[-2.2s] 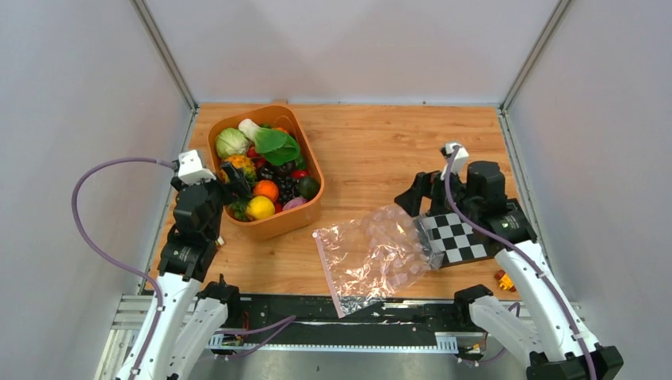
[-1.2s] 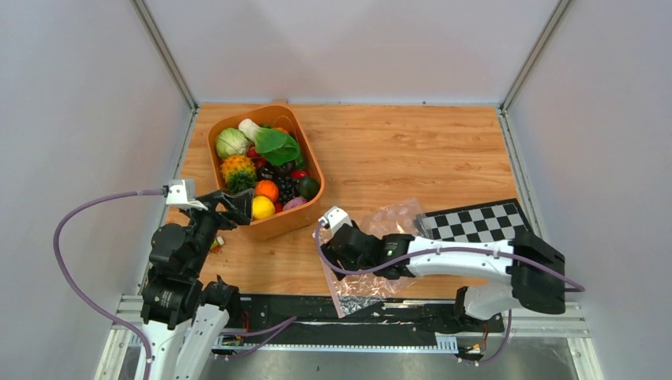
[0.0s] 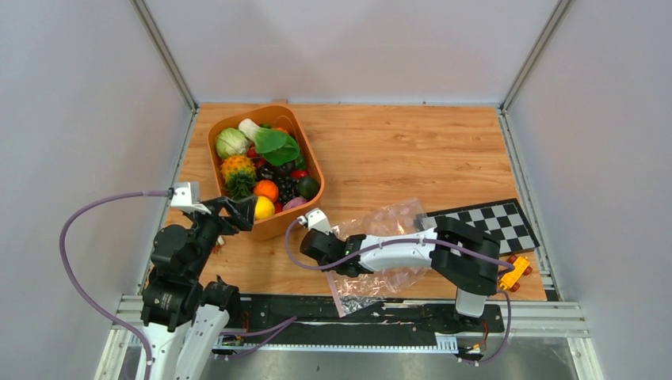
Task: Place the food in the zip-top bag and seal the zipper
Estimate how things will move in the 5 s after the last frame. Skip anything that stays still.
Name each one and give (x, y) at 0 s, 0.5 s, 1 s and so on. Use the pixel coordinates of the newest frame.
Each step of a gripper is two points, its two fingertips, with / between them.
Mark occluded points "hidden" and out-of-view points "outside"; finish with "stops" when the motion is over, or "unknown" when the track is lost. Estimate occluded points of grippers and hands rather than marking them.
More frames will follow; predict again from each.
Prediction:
clear zip-top bag: (377, 256) (381, 253) (381, 253) (381, 253) (383, 250) (388, 246) (400, 237) (407, 234) stops
robot's left gripper: (226, 196)/(254, 195) (247, 201)/(272, 204) (269, 215)/(288, 222) (260, 207)/(282, 214) (257, 215)/(278, 225) (268, 215)/(287, 224) (303, 229)/(321, 243) (331, 244)/(349, 257) (344, 241)/(360, 252) stops
robot's right gripper: (322, 256)/(324, 255) (328, 254)/(329, 253) (321, 253)/(336, 245) (315, 252)/(330, 245) (323, 251)/(328, 248) (330, 249)/(331, 249) (348, 224)/(349, 224) (360, 212)/(361, 212) (364, 217)/(365, 217) (365, 223)/(365, 222) (360, 227)/(360, 227)

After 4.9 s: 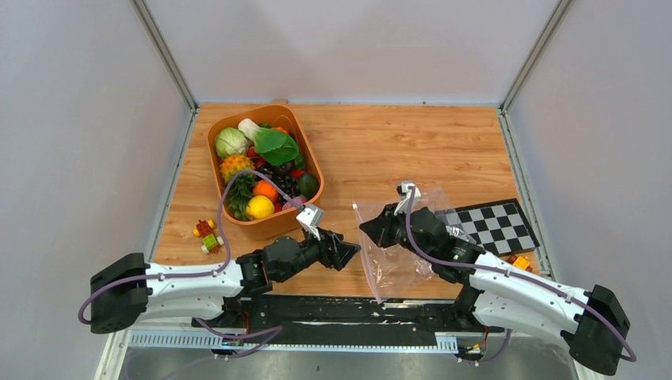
clear zip-top bag: (407, 240) (404, 236) (404, 233) (403, 238) (401, 238) (400, 227) (393, 218) (384, 217) (380, 216) (374, 214) (371, 212)
robot's left gripper: (344, 236)/(360, 246) (350, 241)/(362, 247) (349, 239)/(362, 246) (343, 238)/(357, 245) (348, 244)/(359, 249) (354, 241)/(354, 241) (354, 233)/(354, 233) (350, 231)/(350, 231) stops
robot's right gripper: (361, 226)/(362, 226) (358, 229)/(359, 228) (361, 225)/(361, 224) (363, 225)/(363, 225) (360, 228)/(361, 228) (365, 225)/(369, 224) (351, 234)/(364, 230) (355, 232)/(366, 228) (342, 248)/(354, 240) (351, 239)/(357, 236) (357, 230)/(363, 228)

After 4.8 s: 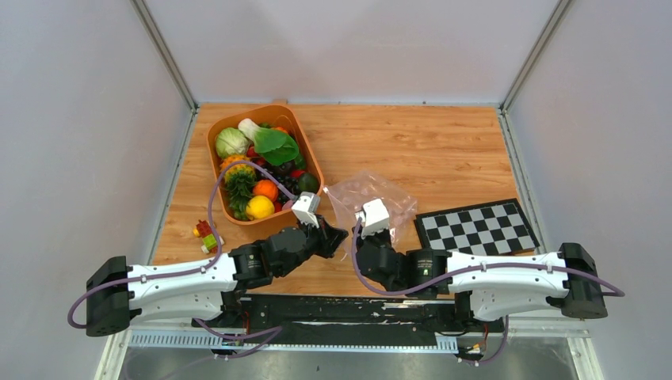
clear zip-top bag: (371, 213) (371, 211) (365, 196) (376, 191) (381, 190) (381, 188) stops
bok choy: (272, 143) (272, 143) (272, 143) (272, 143) (272, 143) (272, 143) (272, 143) (272, 143) (275, 142) (281, 142) (304, 174)
robot's left gripper: (347, 231)/(347, 231) (347, 231)/(347, 231) (331, 210)/(331, 210) (347, 197)/(349, 197) (336, 191)/(361, 198) (314, 171)/(343, 178) (251, 156)/(276, 144) (259, 153)/(278, 136) (272, 148)/(272, 148) (274, 146)/(274, 146) (296, 186)/(296, 186)
robot's right gripper: (357, 232)/(363, 230) (356, 226)/(362, 224) (382, 200)/(383, 200) (390, 183)/(391, 183) (381, 181)/(382, 181) (373, 178)/(374, 178) (370, 180)/(371, 180) stops

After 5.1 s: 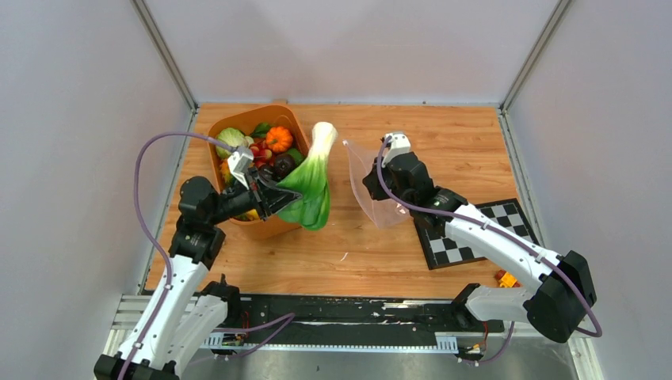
clear zip-top bag: (376, 188) (383, 184) (386, 184) (385, 185) (382, 187) (361, 179) (361, 176) (361, 187) (367, 190) (364, 194) (364, 196)
bok choy: (310, 184) (330, 212) (335, 215) (334, 216) (331, 220) (341, 223) (346, 211) (350, 204) (355, 204) (354, 209) (358, 209)
robot's left gripper: (302, 193)/(302, 193) (324, 221)/(324, 221) (326, 217)/(326, 217) (324, 218)/(324, 218) (321, 222)/(321, 222) (334, 226)/(334, 226) (341, 211)/(341, 211) (337, 196)/(350, 200) (319, 193)/(336, 200) (326, 194)/(341, 198) (333, 184)/(342, 185)
robot's right gripper: (365, 180)/(366, 180) (371, 176)/(371, 176) (372, 177)/(373, 177) (375, 176)/(376, 176) (373, 178)/(373, 178) (359, 185)/(359, 185) (355, 190)/(356, 189) (350, 190)/(350, 190) (358, 182)/(358, 182) stops

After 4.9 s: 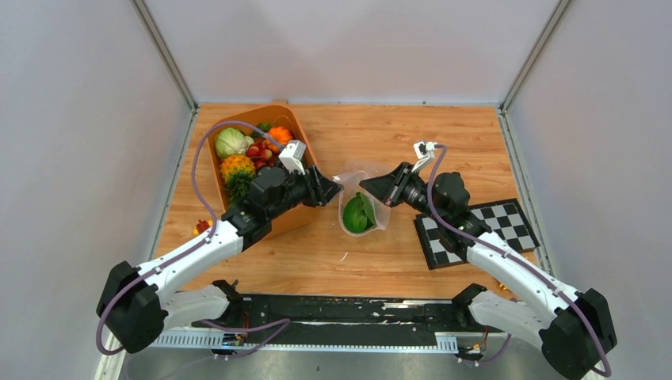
clear zip-top bag: (364, 196) (363, 196) (366, 195) (366, 196) (381, 195) (399, 192) (393, 190) (359, 191) (351, 194) (353, 197) (350, 191)
bok choy: (358, 209) (358, 209) (361, 207) (361, 209) (381, 211) (407, 214) (397, 208) (363, 204) (354, 204) (360, 204) (358, 199)
robot's left gripper: (332, 185)/(343, 186) (340, 199)/(348, 201) (339, 200)/(344, 202) (344, 207)/(344, 207) (355, 174)/(355, 174) (373, 148)/(373, 148) (366, 183)/(366, 183) (330, 177)/(330, 177) (319, 187)/(321, 188) (310, 193)/(332, 199) (285, 190)/(313, 199)
robot's right gripper: (361, 181)/(361, 181) (361, 182)/(361, 182) (365, 180)/(365, 180) (365, 181)/(366, 181) (374, 178)/(374, 178) (403, 158)/(404, 157) (394, 178)/(395, 178) (375, 183)/(375, 183) (369, 186)/(370, 185) (367, 184)/(367, 184) (358, 183)/(358, 182)

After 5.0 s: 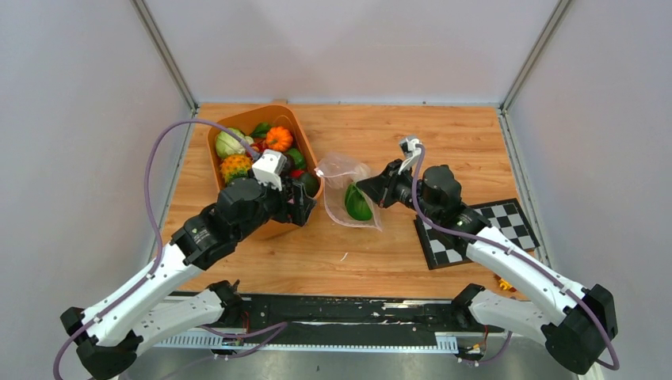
clear zip-top bag: (350, 191) (349, 191) (348, 192) (347, 194) (346, 194) (346, 193) (352, 193) (349, 194) (344, 197) (347, 201) (359, 207)
bok choy: (358, 199) (358, 199) (358, 200) (357, 202) (356, 202) (356, 202) (361, 201) (358, 200) (354, 204) (352, 213) (360, 225)
pale green cabbage: (232, 143) (232, 143) hidden hidden hidden (234, 133) (250, 132) (305, 190) (328, 221) (328, 208) (336, 197)
robot's left gripper: (286, 191)/(315, 200) (262, 169)/(292, 169) (234, 138)/(263, 130) (222, 149)/(250, 141) (226, 144)/(237, 140) (233, 136)/(233, 136) (243, 128)/(244, 128) (298, 193)/(298, 193) (323, 219)/(323, 219) (318, 205)/(319, 205) (336, 198)/(336, 198)
robot's right gripper: (358, 183)/(358, 182) (355, 185)/(356, 185) (356, 185)/(357, 185) (354, 187)/(354, 187) (352, 188)/(353, 187) (355, 184)/(355, 183) (361, 185)/(362, 184) (351, 193)/(352, 193) (344, 194)/(345, 194) (345, 195)/(345, 194) (340, 207)/(341, 206)

